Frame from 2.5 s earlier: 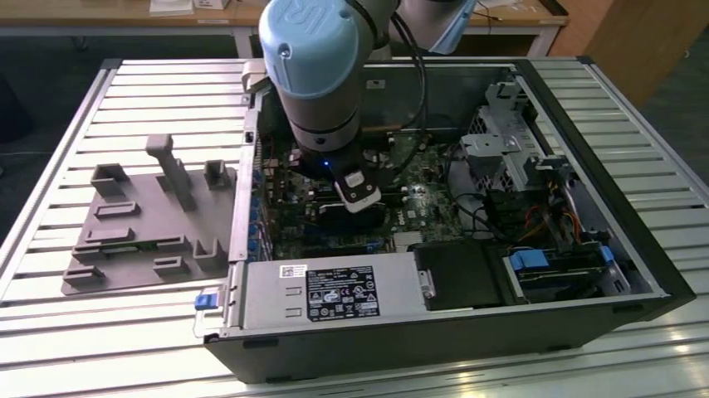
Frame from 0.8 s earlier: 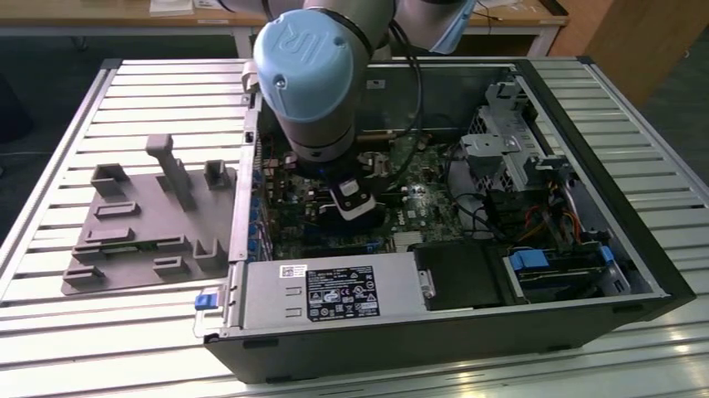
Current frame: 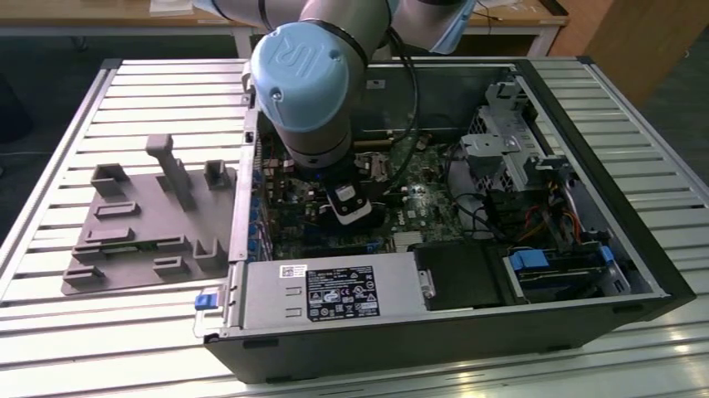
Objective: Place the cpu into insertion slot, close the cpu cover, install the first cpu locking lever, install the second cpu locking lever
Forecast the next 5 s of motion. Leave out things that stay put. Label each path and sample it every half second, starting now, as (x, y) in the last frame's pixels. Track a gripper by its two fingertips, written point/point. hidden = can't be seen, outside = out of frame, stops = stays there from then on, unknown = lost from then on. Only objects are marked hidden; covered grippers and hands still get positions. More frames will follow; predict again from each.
gripper: (333, 187)/(333, 187) (333, 188)/(333, 188) (333, 188)/(333, 188) (333, 186)/(333, 186) (333, 180)/(333, 180) (335, 180)/(335, 180) (342, 181)/(342, 181) (349, 182)/(348, 182) (354, 182)/(354, 182) (357, 181)/(357, 181) (362, 180)/(361, 180)

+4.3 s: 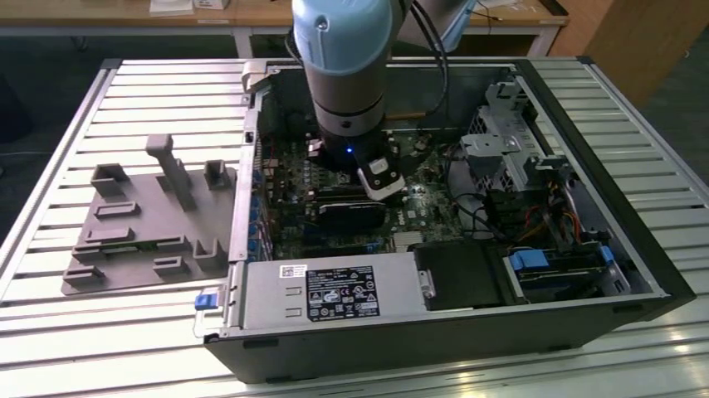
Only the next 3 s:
gripper: (356, 181)/(356, 181) (359, 181)/(359, 181) (363, 178)/(363, 178) (364, 174)/(364, 174) (365, 174)/(365, 174) (366, 170)/(365, 170) (366, 167)/(365, 167)

